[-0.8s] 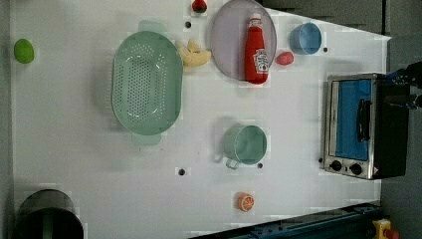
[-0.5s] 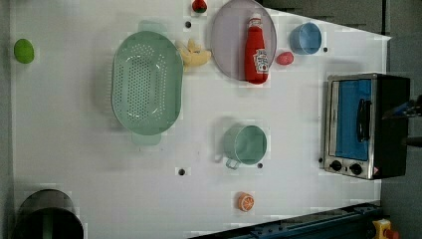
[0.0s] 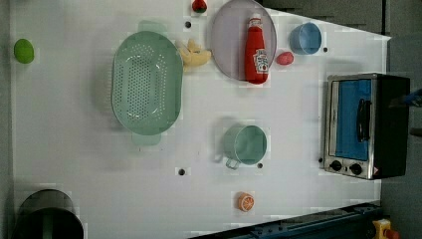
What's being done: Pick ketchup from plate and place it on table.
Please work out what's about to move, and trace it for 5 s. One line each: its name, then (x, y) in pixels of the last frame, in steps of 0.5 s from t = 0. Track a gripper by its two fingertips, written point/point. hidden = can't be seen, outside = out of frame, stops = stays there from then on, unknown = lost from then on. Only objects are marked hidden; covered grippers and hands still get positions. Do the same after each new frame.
red ketchup bottle: (256, 51) (256, 51) (256, 51) (256, 51) (254, 49) (258, 48) (282, 46) (331, 49) (317, 71) (303, 93) (289, 112)
robot gripper: (390, 104)/(410, 132) (340, 90)/(359, 111) (290, 75)/(307, 90) (260, 63)/(278, 71) (249, 61)/(265, 65) (250, 61)/(265, 65) (273, 59)/(288, 63) (322, 63)/(338, 67) (308, 84)/(323, 88) (294, 105)/(309, 109) (282, 120)/(298, 127)

